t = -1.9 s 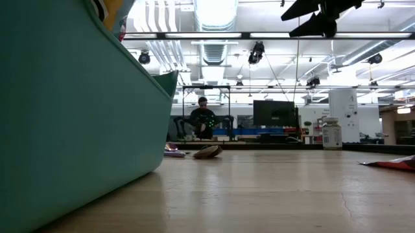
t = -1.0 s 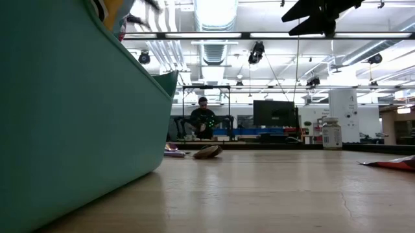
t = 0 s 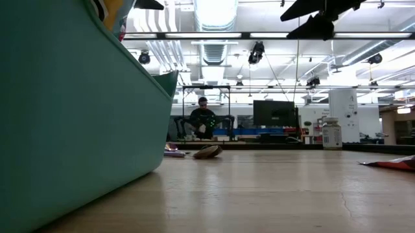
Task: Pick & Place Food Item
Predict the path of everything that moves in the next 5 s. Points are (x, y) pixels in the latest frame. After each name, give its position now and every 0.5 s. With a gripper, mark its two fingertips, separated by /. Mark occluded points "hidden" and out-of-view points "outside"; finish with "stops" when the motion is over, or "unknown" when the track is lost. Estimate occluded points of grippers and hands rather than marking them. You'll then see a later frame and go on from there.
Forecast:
robot's left gripper: (164, 2)/outside (161, 10)/(169, 1) (161, 11)/(169, 2) (161, 11)/(169, 3) (161, 11)/(169, 3) stops
robot's right gripper: (281, 20)/(286, 38) (285, 13)/(293, 33) (293, 19)/(303, 33) (301, 54)/(315, 57) (298, 76)/(314, 77) (312, 91)/(333, 87) (308, 97)/(331, 94) (306, 107)/(330, 104) (297, 107)/(320, 106) (300, 92)/(310, 91) (311, 101)/(314, 97)

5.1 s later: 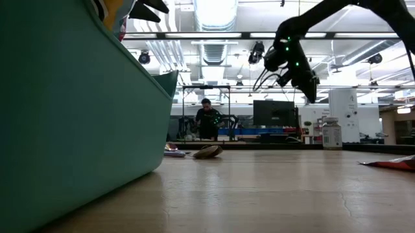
robot's right gripper: (314, 104)/(315, 100) (331, 113)/(329, 110) (335, 119)/(330, 114) (337, 125)/(332, 120) (325, 123)/(323, 120) (323, 121)/(320, 117) (328, 124)/(324, 118) (336, 131)/(332, 127) stops

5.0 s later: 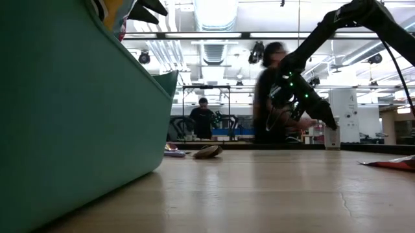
clear bottle with white cap and label: (332, 134) (326, 126) (311, 115) (303, 111) (288, 111) (272, 109) (257, 110) (243, 117) (239, 127) (241, 131) (241, 131)
robot's right gripper: (335, 130)/(333, 128) (330, 123)/(330, 121) (313, 110)/(317, 111) (303, 102)/(305, 105) (290, 101)/(293, 104) (274, 98)/(278, 102) (259, 96)/(264, 102) (244, 102)/(249, 108) (239, 114)/(245, 119) (236, 114)/(246, 120) (225, 89)/(235, 102)

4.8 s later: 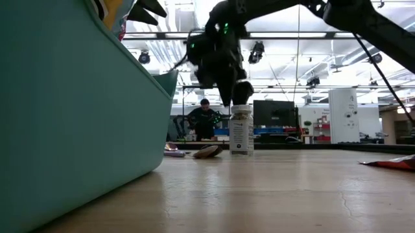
robot's left gripper: (158, 19)/(166, 11) (158, 19)/(166, 11) (158, 19)/(166, 11) (158, 19)/(166, 11) (158, 19)/(166, 11) (158, 19)/(166, 11) (158, 19)/(166, 11) (158, 19)/(166, 11) (166, 11)/outside (196, 20)/(198, 7) (227, 34)/(229, 19)
robot's right gripper: (229, 105)/(239, 116) (218, 68)/(227, 81) (240, 49)/(250, 62) (272, 34)/(278, 52) (283, 33)/(288, 51) (283, 40)/(288, 57) stops

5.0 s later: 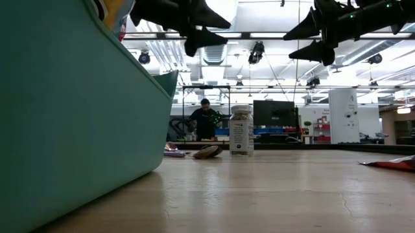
clear bottle with white cap and label: (241, 131) (241, 131) (241, 131) (241, 131) (241, 131) (241, 131) (243, 130) (245, 129) (245, 129) (244, 116) (209, 86)
robot's left gripper: (227, 34)/(229, 19) (231, 45)/(236, 23) (230, 58)/(240, 38) (240, 74)/(252, 57) (242, 97)/(258, 82) (239, 110)/(258, 98) (239, 117)/(256, 106) (244, 113)/(254, 106) (244, 111)/(254, 104) (243, 100)/(253, 92) (211, 69)/(220, 63)

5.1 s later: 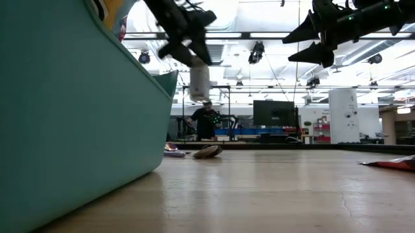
clear bottle with white cap and label: (200, 79) (152, 62) hidden hidden hidden hidden hidden hidden hidden hidden hidden
robot's left gripper: (200, 64)/(210, 58) (148, 51)/(160, 47) (121, 54)/(134, 47) (99, 74)/(110, 69) (93, 101)/(105, 97) (88, 106)/(105, 100) (92, 93)/(112, 81) (111, 61)/(126, 41) (132, 57)/(147, 36) (141, 60)/(155, 40) (159, 33)/(168, 12)

